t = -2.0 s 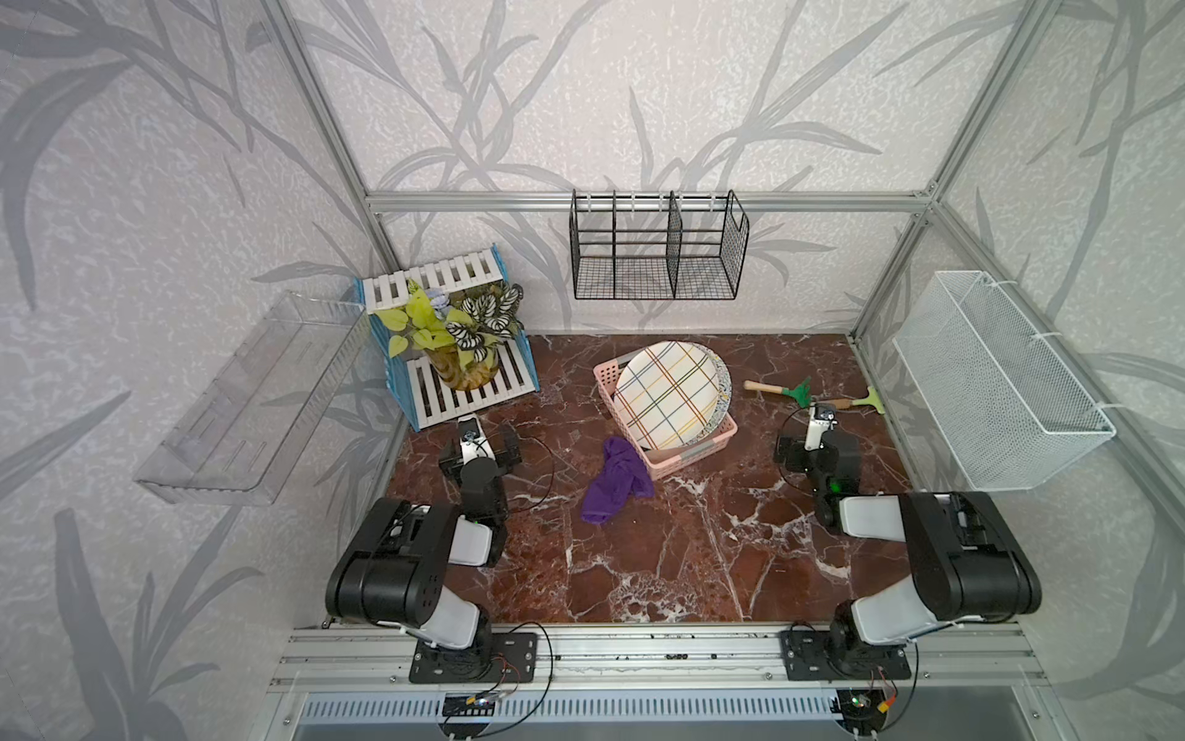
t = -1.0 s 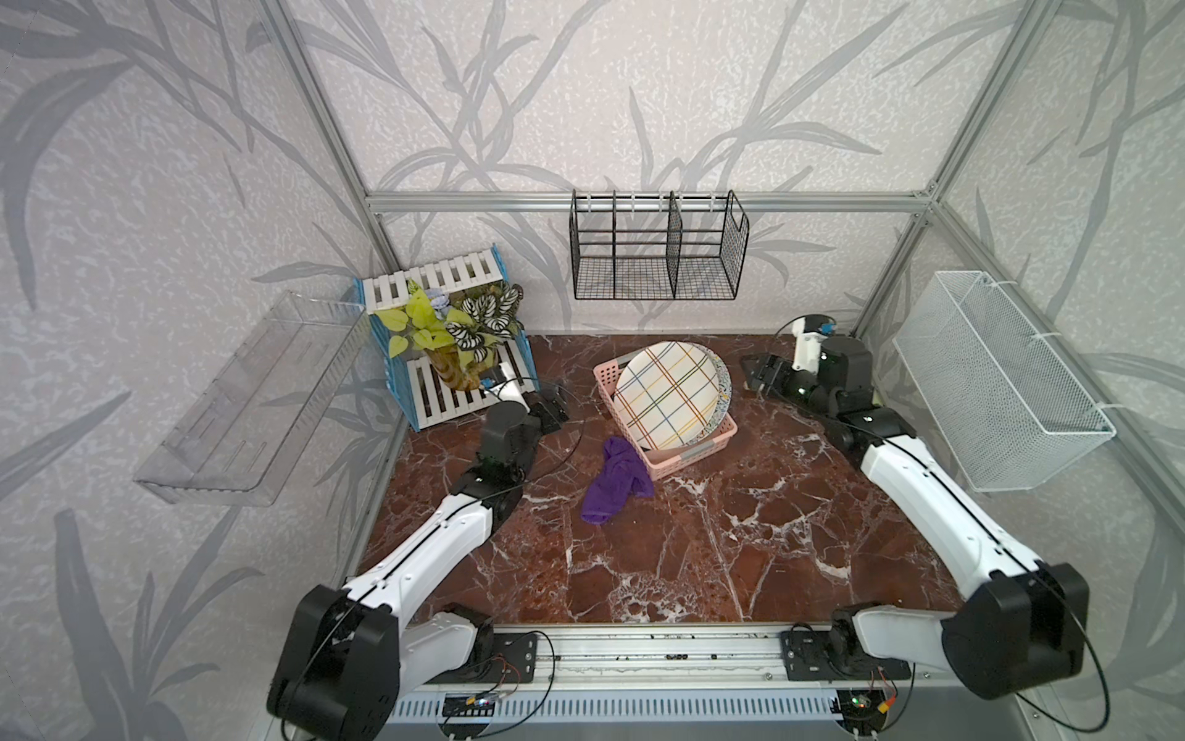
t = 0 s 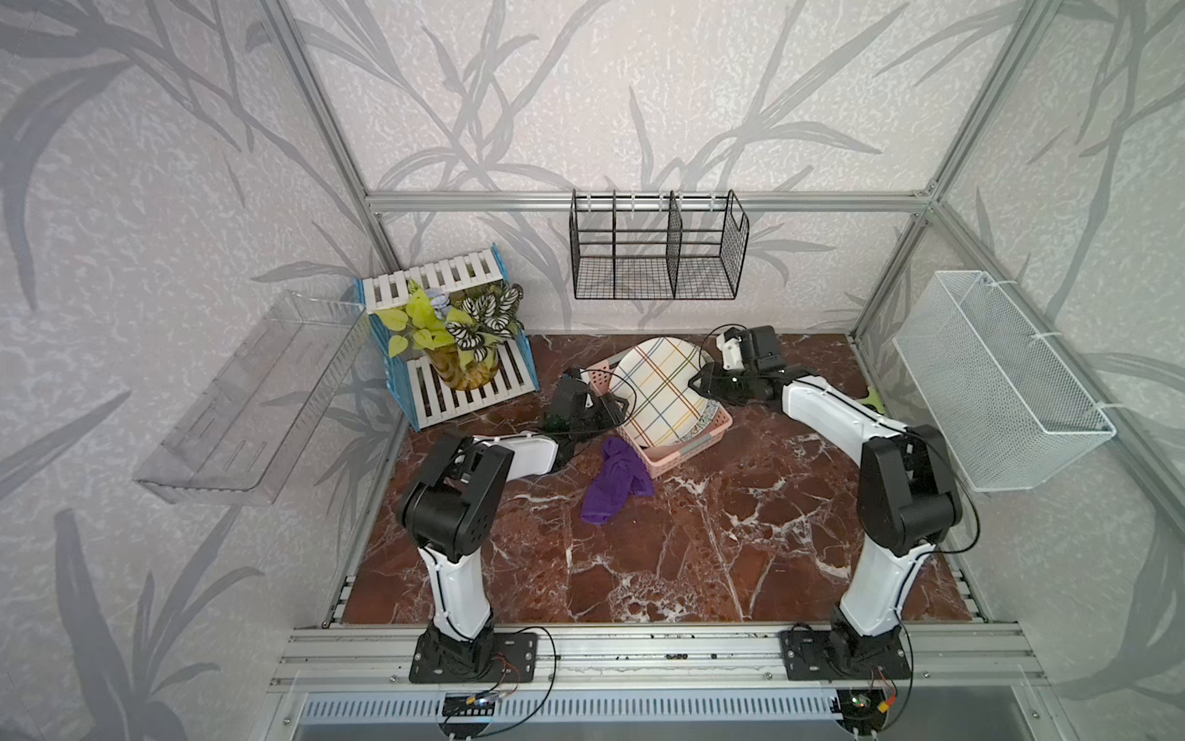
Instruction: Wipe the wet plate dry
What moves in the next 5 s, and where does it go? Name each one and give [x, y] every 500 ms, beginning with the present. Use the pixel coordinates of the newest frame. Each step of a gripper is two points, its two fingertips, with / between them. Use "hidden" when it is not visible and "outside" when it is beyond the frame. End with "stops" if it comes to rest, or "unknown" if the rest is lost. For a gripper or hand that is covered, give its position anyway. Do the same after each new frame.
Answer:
white plaid round plate: [659, 391] [654, 387] [674, 374] [686, 399] [684, 399] [660, 398] [668, 393] [690, 382] [688, 385] [696, 386] [712, 367]
purple cloth: [617, 478] [613, 480] [613, 485] [617, 440] [650, 419] [647, 386] [649, 378] [650, 374] [638, 359] [671, 368] [690, 377]
left gripper: [618, 396]/[624, 411] [617, 411]/[620, 424] [624, 471]/[629, 484] [617, 439]/[622, 450] [651, 426]/[654, 437] [651, 389]/[653, 401] [652, 383]/[654, 395] [655, 382]/[657, 393] [641, 363]/[643, 374] [670, 374]/[672, 385] [683, 390]/[685, 401]
right gripper: [691, 380]/[693, 389] [670, 391]/[674, 398] [694, 382]/[698, 389] [705, 408]/[709, 415] [707, 409]/[711, 418] [685, 409]/[689, 418] [689, 407]/[693, 414] [709, 398]/[712, 405] [710, 402]/[713, 409] [716, 402]/[720, 410] [729, 385]/[732, 392]

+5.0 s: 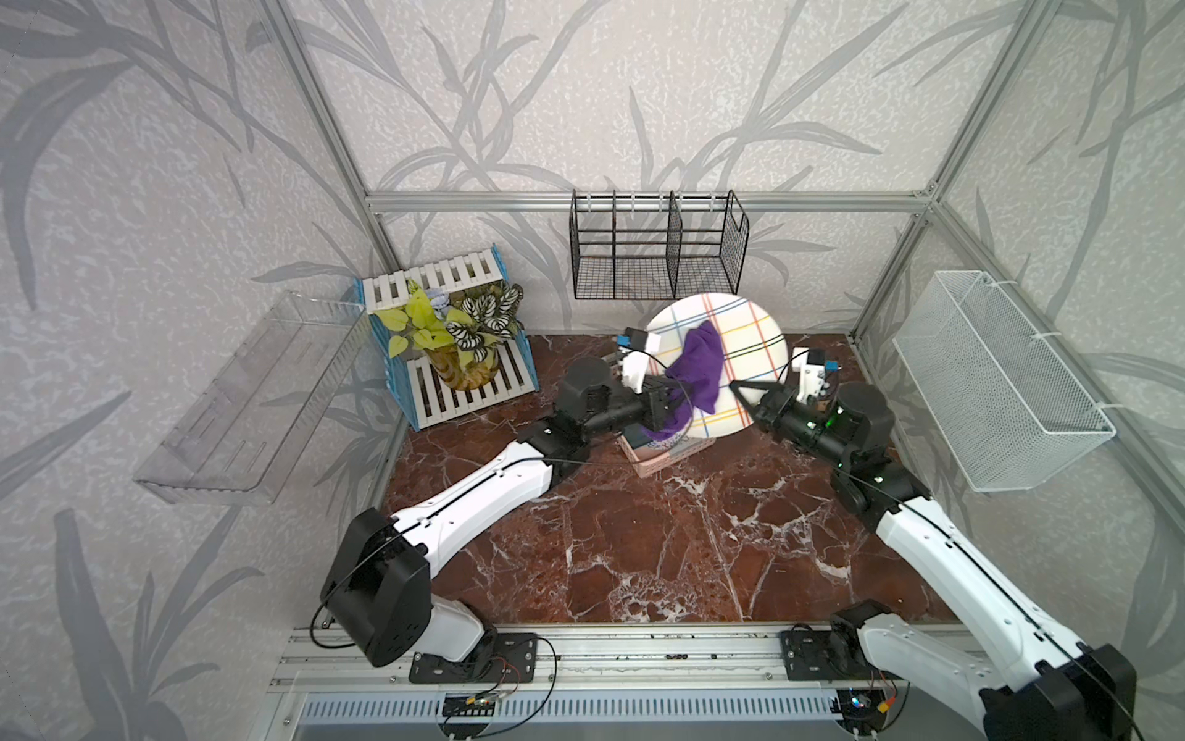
white plaid round plate: [713, 365] [770, 291] [702, 269] [732, 241] [745, 236] [718, 289] [713, 318] [684, 337] [737, 305] [700, 277] [693, 239]
purple cloth: [691, 378] [643, 306] hidden hidden [696, 327] [658, 310] [674, 342] [631, 313] [618, 311] hidden [688, 317]
left gripper: [683, 391]/[685, 402] [626, 304]/[631, 313] [670, 333]/[676, 343] [677, 331]/[682, 342] [676, 323]/[681, 334] [661, 312]/[666, 323] [672, 354]/[675, 365] [631, 322]/[634, 334] [606, 312]/[612, 323] [619, 308]/[625, 318] [658, 306]/[664, 316]
right gripper: [729, 383]/[733, 391] [789, 328]/[792, 339] [728, 304]/[733, 315] [753, 279]/[758, 291] [763, 274]/[767, 286] [736, 318]/[741, 327] [732, 341]/[736, 349] [707, 357]/[711, 365] [758, 332]/[764, 341] [729, 311]/[736, 322] [724, 281]/[731, 292]

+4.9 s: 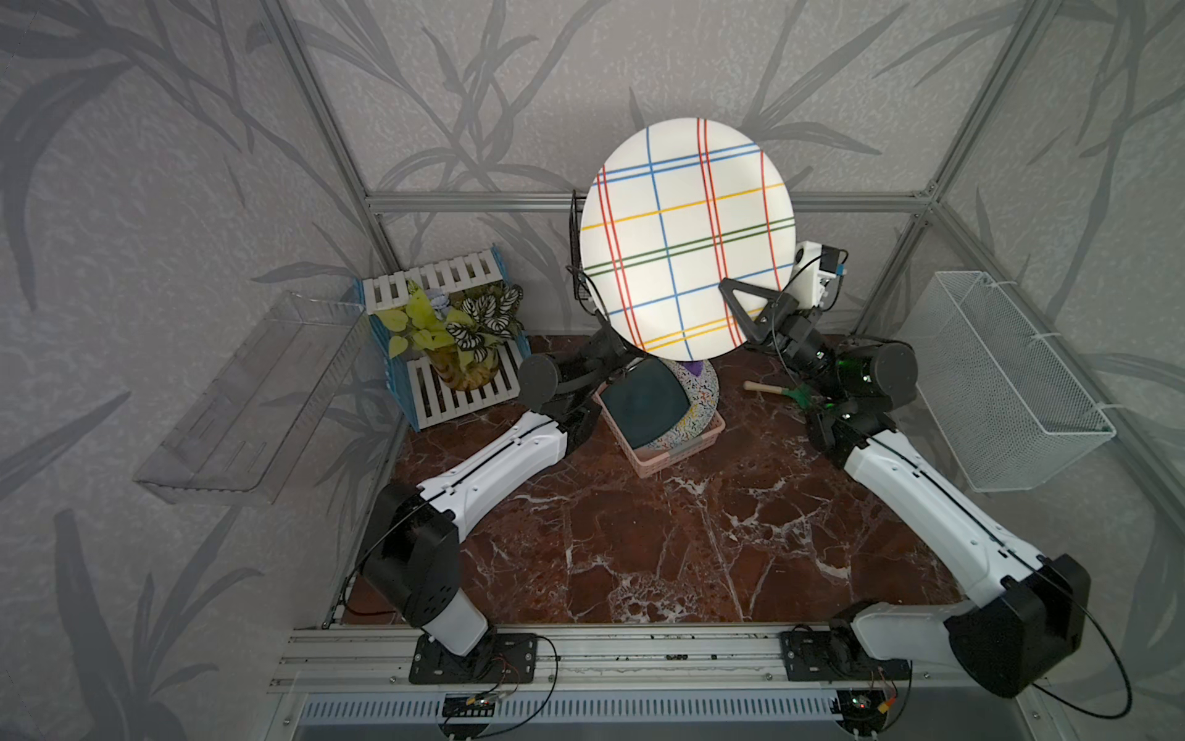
white plaid round plate: [689, 239] [712, 239] [775, 321] [780, 448] [719, 504] [683, 517] [685, 524] stops
dark teal square plate: [644, 402] [644, 402] [644, 402] [644, 402] [643, 399] [643, 396] [643, 396] [643, 396] [644, 390] [644, 380] [644, 369]
purple cloth: [689, 315] [684, 327] [648, 324] [625, 333] [629, 348] [626, 352] [587, 393] [594, 432] [604, 427] [611, 404] [617, 378]
left gripper: [657, 304]/[663, 313] [661, 317]/[667, 328] [640, 316]/[646, 326] [625, 324]/[631, 333] [629, 337]/[635, 346] [628, 341]/[633, 350] [592, 385]/[594, 396] [600, 413]/[602, 424] [606, 415]/[608, 426] [613, 399]/[615, 410] [620, 380]/[622, 391]
right gripper: [720, 282]/[728, 293] [740, 279]/[746, 290] [791, 351]/[795, 362] [793, 464]/[797, 474] [738, 512]/[743, 520] [711, 521]/[715, 530] [718, 445]/[718, 458] [679, 380]/[679, 395] [668, 388]/[671, 396] [666, 384]/[669, 391] [665, 378]/[668, 385]

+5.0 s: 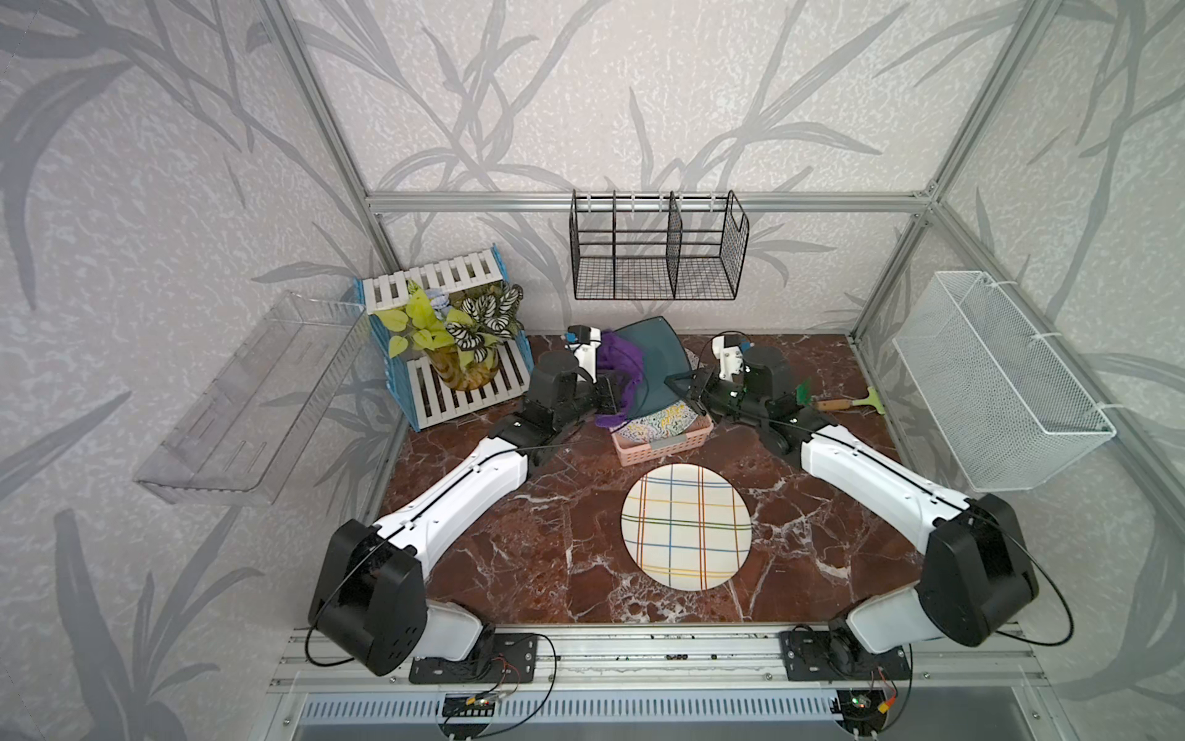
dark teal square plate: [644, 369] [646, 383] [631, 387] [699, 358] [746, 309] [726, 287] [724, 285] [707, 285] [701, 272] [718, 288] [709, 325]
purple cloth: [617, 378] [644, 358] [622, 337] [665, 348] [639, 317] [659, 294] [658, 278] hidden [693, 306] [678, 340] [659, 333]
left gripper: [620, 380]/[622, 391] [646, 365]/[648, 376] [631, 332]/[635, 343] [641, 358]/[644, 367] [620, 319]/[626, 328] [647, 285]/[653, 295] [644, 275]/[649, 284] [670, 303]/[675, 312] [676, 306]/[681, 316] [677, 332]/[681, 342] [663, 330]/[665, 341]
right gripper: [665, 378]/[668, 385] [668, 378]/[672, 385] [661, 385]/[665, 393] [735, 357]/[739, 365] [790, 319]/[793, 329] [770, 292]/[774, 303] [768, 281]/[772, 292] [753, 278]/[757, 289] [748, 266]/[752, 277] [763, 282]/[767, 293] [743, 312]/[746, 322]

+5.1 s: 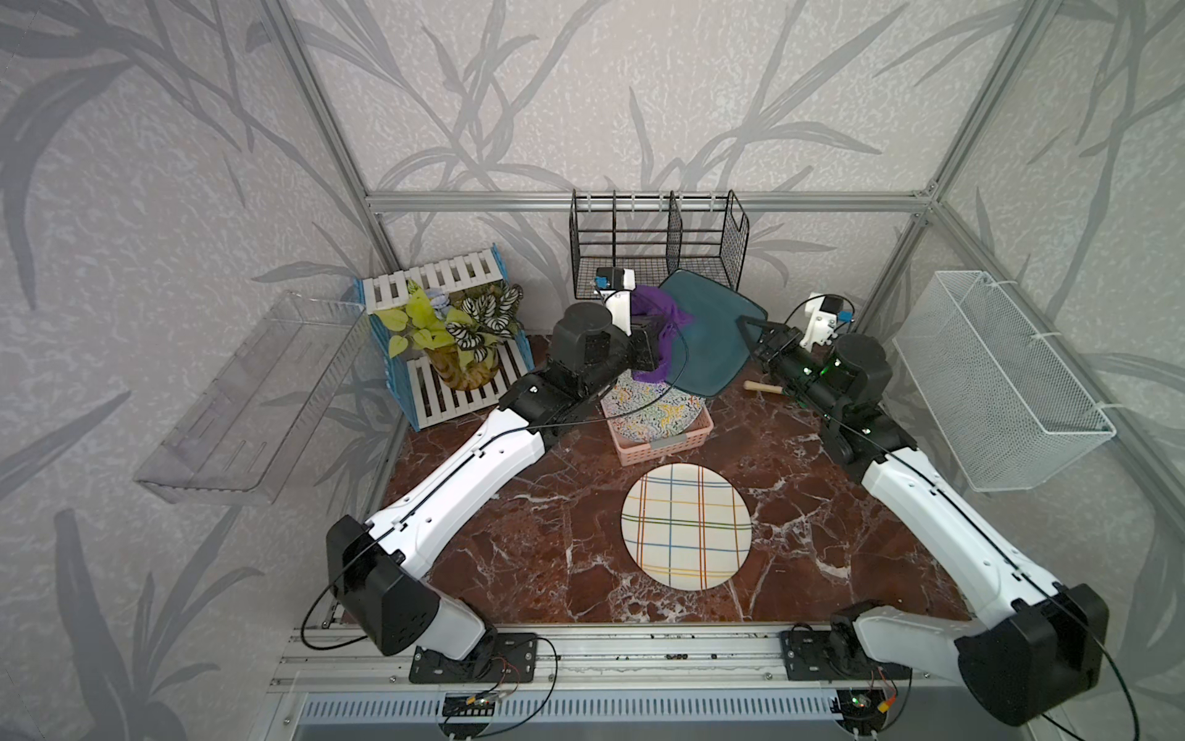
dark teal square plate: [705, 333] [708, 335] [706, 333] [732, 324] [719, 308] [704, 283] [715, 286] [749, 325] [713, 473] [693, 506] [689, 517]
purple cloth: [655, 330] [680, 362] [674, 351] [635, 323] [644, 286] [661, 278] hidden [596, 304] [587, 341] [587, 359] [587, 361]
left gripper: [659, 328]/[661, 339] [690, 363]/[692, 375] [680, 351]/[682, 362] [633, 318]/[637, 329] [637, 280]/[642, 290] [653, 268]/[659, 277] [648, 269]/[653, 278] [605, 290]/[611, 299] [593, 333]/[597, 344] [592, 353]/[596, 365] [592, 356]/[596, 367]
right gripper: [737, 319]/[741, 328] [742, 322]/[745, 331] [744, 319]/[747, 329] [773, 317]/[777, 328] [765, 299]/[768, 310] [749, 271]/[753, 283] [762, 274]/[766, 285] [794, 315]/[798, 326] [750, 441]/[754, 451] [718, 472]/[722, 480] [716, 485]/[720, 495]

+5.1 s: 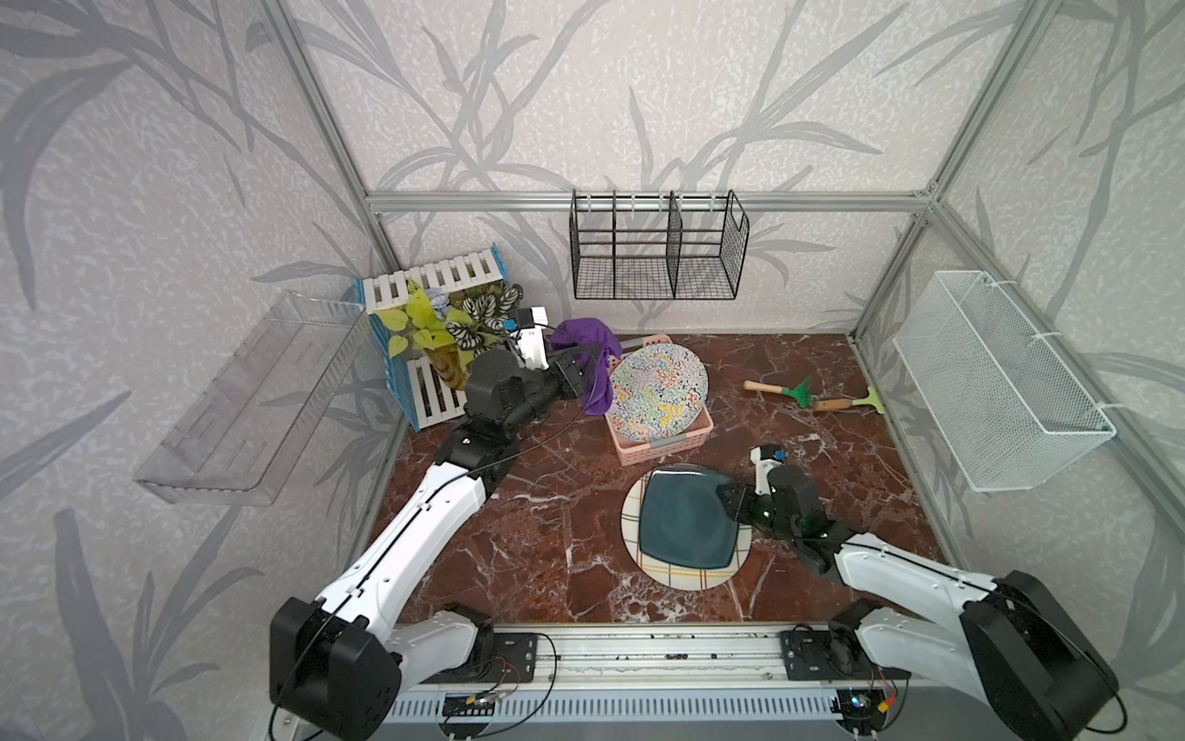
multicolored speckled round plate: [655, 393] [655, 393] [655, 393] [653, 391] [648, 384] [648, 364] [643, 360] [634, 377] [661, 355] [639, 377] [646, 374]
purple cloth: [587, 361] [581, 380] [590, 410] [597, 418] [602, 408] [629, 362] [658, 372] [635, 327] [618, 345] [618, 326] [613, 332]
left gripper: [592, 356]/[596, 367] [585, 373]/[587, 384] [591, 396]/[593, 407] [597, 401]/[599, 413] [602, 395]/[604, 406] [621, 367]/[623, 378] [660, 384]/[662, 395] [637, 331]/[640, 342] [609, 361]/[611, 372] [612, 334]/[616, 345] [605, 341]/[609, 352]
right gripper: [717, 487]/[720, 496] [738, 427]/[741, 439] [710, 387]/[714, 398] [688, 374]/[692, 384] [669, 378]/[673, 385] [675, 363]/[679, 370] [683, 361]/[686, 370] [664, 372]/[668, 379] [689, 359]/[692, 366] [671, 376]/[675, 383] [679, 376]/[683, 383]

